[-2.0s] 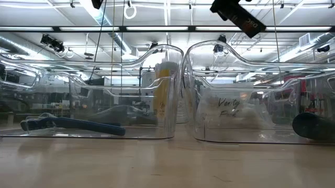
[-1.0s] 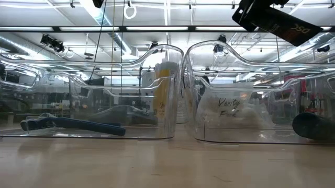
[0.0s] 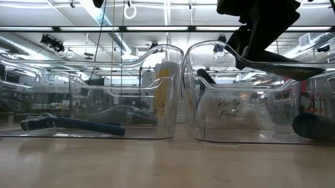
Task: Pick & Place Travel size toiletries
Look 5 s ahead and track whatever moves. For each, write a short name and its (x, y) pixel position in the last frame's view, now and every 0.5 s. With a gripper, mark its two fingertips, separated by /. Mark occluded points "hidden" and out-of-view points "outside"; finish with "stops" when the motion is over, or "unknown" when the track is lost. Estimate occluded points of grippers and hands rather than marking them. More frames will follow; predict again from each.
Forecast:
black toiletry tube: (285, 65) (263, 124) stops
robot's right gripper: (250, 60)/(240, 68) (253, 60)/(240, 73) (261, 42)/(247, 59) (254, 17)/(248, 26) (254, 2)/(250, 9) (243, 8)/(241, 11) (222, 28)/(222, 28) (221, 31)/(221, 31) (235, 56)/(235, 56) (242, 64)/(242, 64) (249, 74)/(249, 74)

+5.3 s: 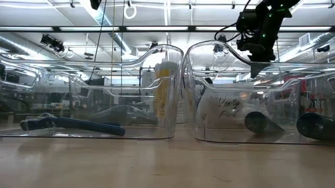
robot's right gripper: (252, 77)/(252, 77) (266, 88)/(266, 88) (273, 98)/(273, 98) (275, 99)/(275, 99) (273, 97)/(273, 97) (262, 95)/(262, 95) (254, 101)/(254, 101) (262, 108)/(263, 108) (263, 113)/(268, 113) (262, 116)/(267, 115) (265, 120)/(269, 118)

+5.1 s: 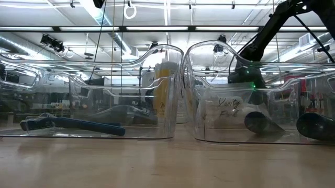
robot's right gripper: (266, 120)/(270, 119) (266, 124)/(269, 121) (267, 124)/(268, 123) (267, 124)/(268, 123) (267, 123)/(267, 123) (265, 122)/(266, 121) (266, 121)/(266, 120) (264, 121)/(264, 121) (255, 115)/(255, 115) (247, 106)/(247, 106) (226, 94)/(227, 94)

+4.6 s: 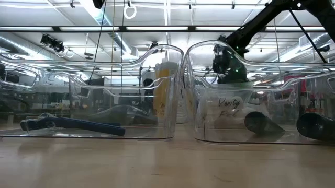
blue disposable razor: hidden hidden (218, 86) (213, 71) (209, 56) (197, 37) (179, 15) (166, 8) (156, 13) (146, 19) (146, 24)
robot's right gripper: (243, 104)/(244, 104) (223, 91)/(223, 91) (211, 82)/(211, 81) (205, 70)/(205, 70) (199, 46)/(199, 47) (184, 28)/(185, 30) outside/(169, 2) outside outside outside (150, 27)/(151, 30)

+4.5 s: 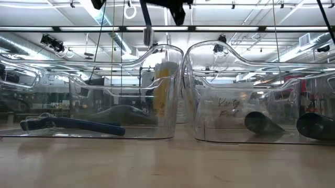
blue disposable razor: (146, 19) (146, 24) (147, 28) (142, 39) (137, 52) (129, 83) (127, 119) (127, 126) stops
robot's right gripper: outside (150, 27)/(151, 30) (145, 9)/(145, 13) (134, 17)/(134, 20) (131, 29)/(132, 32) (132, 26)/(133, 36) (131, 23)/(134, 37) (142, 9)/(143, 18) (169, 18)/(170, 21) (186, 46)/(187, 47) (204, 66)/(205, 67)

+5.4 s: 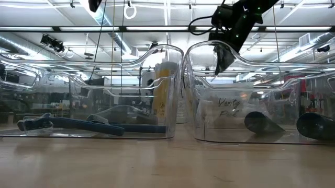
robot's right gripper: (215, 74)/(216, 74) (230, 93)/(226, 90) (234, 105)/(227, 100) (224, 94)/(220, 90) (222, 85)/(221, 84) (228, 61)/(228, 62) (250, 59)/(250, 59) (273, 79)/(273, 79) (273, 91)/(273, 91) (272, 94)/(272, 94) (269, 94)/(269, 94)

